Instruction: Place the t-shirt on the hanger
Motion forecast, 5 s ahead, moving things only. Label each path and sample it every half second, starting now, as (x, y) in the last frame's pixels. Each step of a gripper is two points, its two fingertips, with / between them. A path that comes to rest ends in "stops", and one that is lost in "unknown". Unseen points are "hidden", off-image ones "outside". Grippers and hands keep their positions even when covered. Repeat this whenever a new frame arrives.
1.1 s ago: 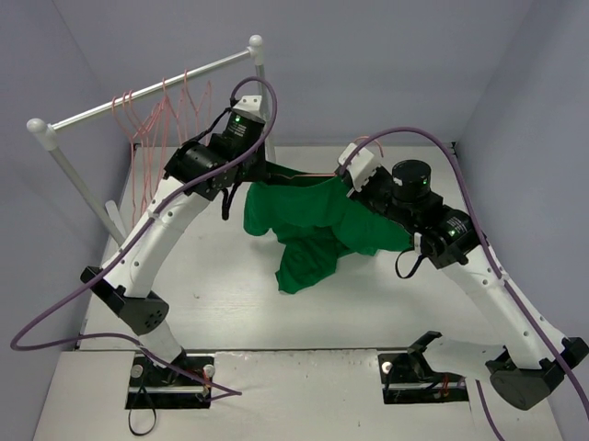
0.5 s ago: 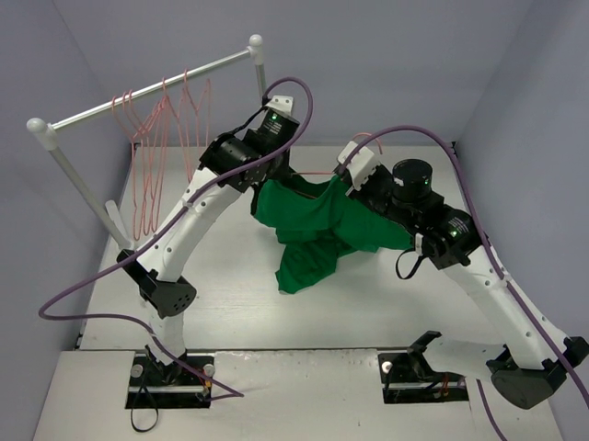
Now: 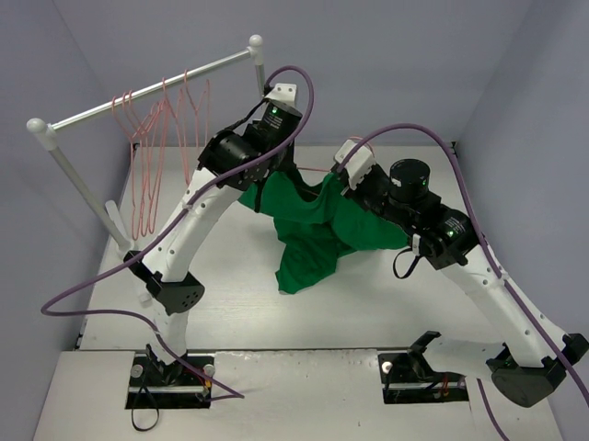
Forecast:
green t-shirt: (318, 221) (318, 222) (319, 224) (320, 227) (318, 229) (316, 229) (315, 231) (315, 231) (317, 232) (303, 215) (311, 153)
pink wire hanger: (334, 186) (331, 189) (332, 192) (336, 194) (337, 196) (337, 196) (336, 198) (335, 197) (338, 196) (324, 160) (312, 63)
robot's left gripper: (284, 155)/(284, 155) (290, 155)/(290, 155) (294, 158)/(294, 158) (299, 158)/(303, 160) (281, 142)/(297, 154) (261, 168)/(270, 186) (277, 181)/(281, 196) (284, 194)/(284, 195) (285, 199)/(285, 199) (271, 180)/(271, 180) (245, 102)/(245, 102)
robot's right gripper: (343, 175)/(343, 174) (333, 180)/(333, 180) (329, 184)/(329, 184) (340, 185)/(340, 185) (339, 190)/(339, 190) (337, 192)/(337, 192) (335, 194)/(335, 194) (335, 193)/(335, 193) (339, 195)/(340, 194) (355, 206)/(368, 193) (413, 146)/(447, 134)

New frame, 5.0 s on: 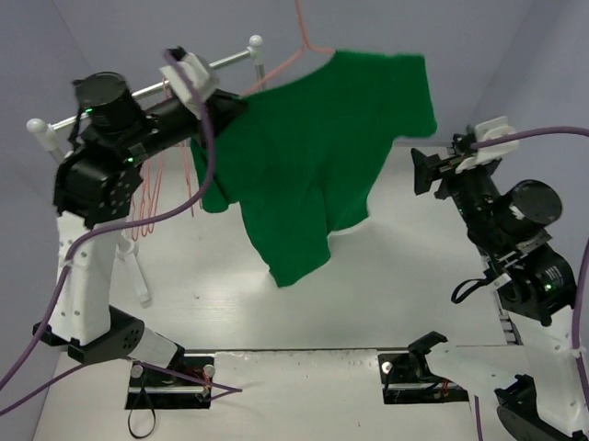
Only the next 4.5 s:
green t-shirt: (311, 153) (262, 168) (237, 211) (235, 224) (242, 211) (255, 203) (255, 196) stops
pink wire hanger: (312, 63) (246, 73) (222, 113) (201, 118) (202, 102) (229, 104) (236, 106) stops
robot's left gripper: (245, 102)/(245, 102) (194, 132)/(194, 132) (192, 172)/(192, 172) (196, 160)/(196, 160) (208, 130)/(208, 130) (228, 137)/(228, 137) (226, 141)/(247, 140) (164, 139)/(204, 140) (77, 239)/(123, 232) (79, 254)/(124, 248)
robot's right gripper: (413, 145)/(447, 134) (407, 149)/(441, 140) (389, 164)/(420, 156) (379, 174)/(408, 167) (383, 179)/(412, 172) (380, 186)/(409, 178) (377, 194)/(409, 185) (388, 196)/(429, 188) (410, 205)/(453, 201) (406, 209)/(449, 205)

